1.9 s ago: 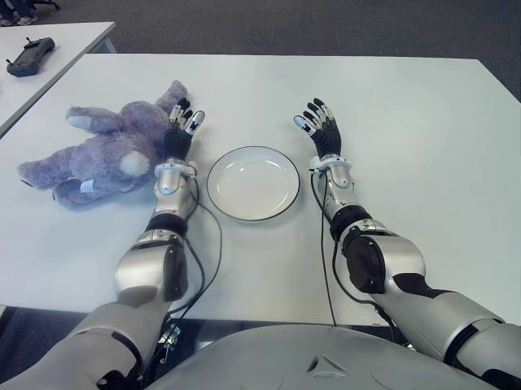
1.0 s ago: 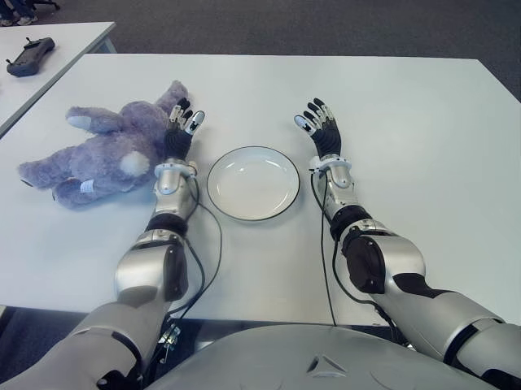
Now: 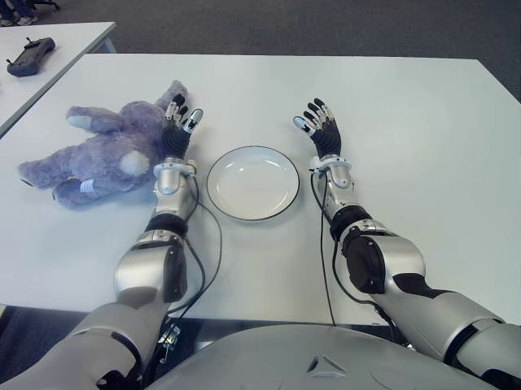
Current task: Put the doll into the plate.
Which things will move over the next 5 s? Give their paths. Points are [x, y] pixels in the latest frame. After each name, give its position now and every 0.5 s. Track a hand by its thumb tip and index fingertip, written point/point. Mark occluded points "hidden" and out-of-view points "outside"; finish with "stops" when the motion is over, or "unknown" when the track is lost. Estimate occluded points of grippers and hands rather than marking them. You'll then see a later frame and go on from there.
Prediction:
purple plush rabbit doll: [109, 152] [101, 154] [93, 156] [89, 157] stops
left robot hand: [200, 110]/[179, 95] [196, 110]/[166, 88] [192, 110]/[153, 82] [193, 113]/[150, 80] [204, 115]/[163, 74] [212, 118]/[180, 74] [211, 103]/[179, 51] [197, 90]/[161, 30] [182, 84]/[142, 19] [186, 90]/[151, 27] [196, 104]/[170, 39]

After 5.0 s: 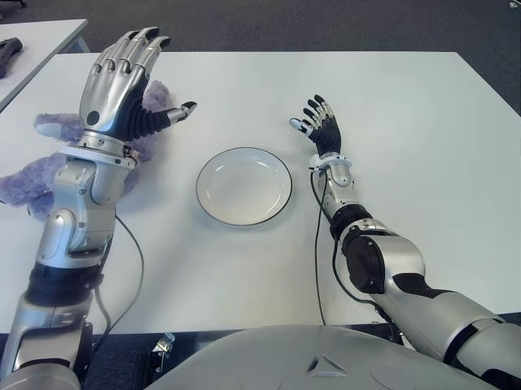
left robot hand: [196, 104]/[170, 39] [182, 121]/[160, 58] [166, 131]/[146, 73] [158, 147]/[137, 96] [148, 153]/[125, 104] [147, 155]/[125, 110] [151, 154]/[129, 112] [153, 156]/[130, 115] [152, 156]/[131, 118] [143, 152]/[129, 122] [133, 146]/[124, 127]

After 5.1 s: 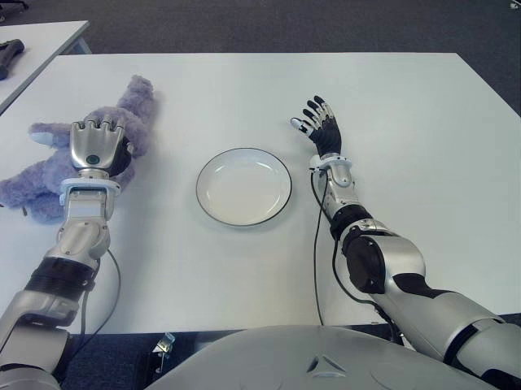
purple plush rabbit doll: [82, 159] [71, 164] [70, 164] [75, 169] [84, 175] [96, 178] [98, 179] stops
left robot hand: [130, 145]/[123, 128] [111, 142]/[106, 128] [105, 141]/[100, 126] [123, 142]/[121, 130] [152, 145]/[154, 136] [175, 153]/[180, 145] [187, 157]/[193, 147] [195, 158]/[200, 148] [199, 158]/[204, 147] [203, 152]/[208, 138] [209, 149]/[217, 125]

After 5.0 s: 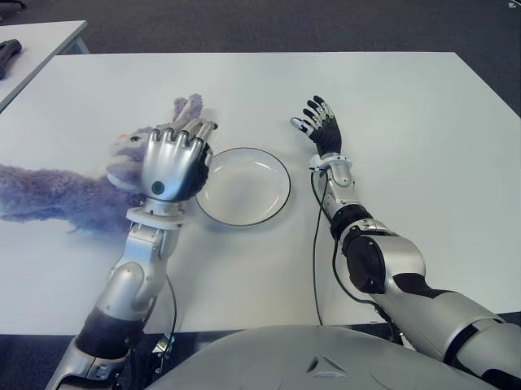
purple plush rabbit doll: [101, 180] [101, 180] [101, 180] [101, 180] [101, 180] [101, 180] [102, 178] [107, 170] [117, 163] [128, 157] [139, 152]
left robot hand: [209, 149]/[217, 125] [255, 169]/[245, 108] [260, 185]/[240, 102] [232, 167]/[202, 89] [198, 155]/[160, 89] [171, 151]/[130, 98] [158, 152]/[122, 107] [156, 146]/[123, 108] [169, 145]/[140, 109] [189, 150]/[165, 114] [208, 155]/[190, 118]

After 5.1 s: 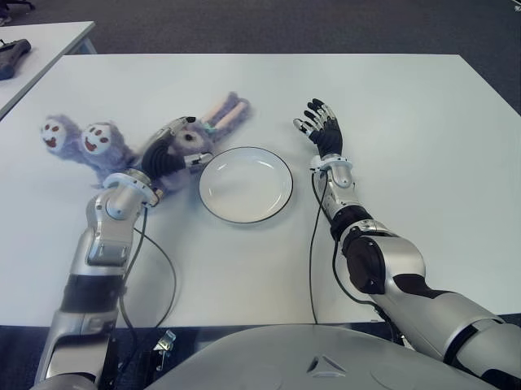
purple plush rabbit doll: [142, 151] [169, 151] [167, 145] [158, 145] [156, 143] [152, 139] [151, 139] [149, 140] [149, 140] [143, 133] [132, 122]
white plate with dark rim: [246, 185] [256, 189] [253, 189] [250, 191] [248, 192] [247, 192] [246, 192] [246, 192] [244, 191] [233, 182] [215, 169]
left robot hand: [212, 156]/[195, 119] [224, 160]/[220, 133] [206, 142]/[208, 132] [205, 139]/[201, 134] [206, 138]/[198, 120] [212, 144]/[198, 111] [214, 154]/[199, 116] [214, 163]/[199, 124] [213, 167]/[199, 128] [205, 159]/[194, 123] [192, 147]/[185, 116]

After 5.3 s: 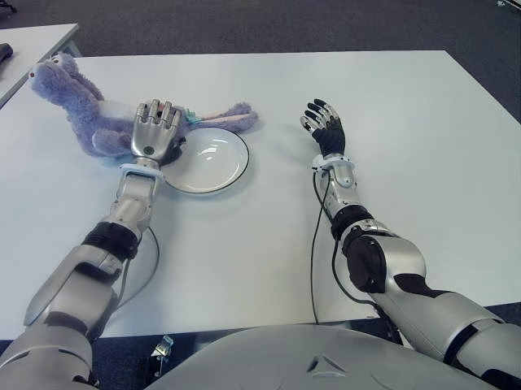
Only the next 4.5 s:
purple plush rabbit doll: [126, 116] [125, 117] [125, 118] [125, 121] [119, 134] [111, 144] [109, 147] stops
white plate with dark rim: [204, 161] [204, 161] [205, 162] [206, 163] [205, 165] [205, 165] [206, 166] [208, 166] [214, 168] [216, 169]
left robot hand: [185, 140]/[180, 111] [185, 141]/[179, 112] [184, 141]/[177, 113] [180, 139]/[176, 118] [173, 134]/[170, 119] [167, 131]/[164, 118] [166, 130]/[163, 118] [166, 130]/[162, 118] [169, 128]/[164, 117] [169, 126]/[164, 115]

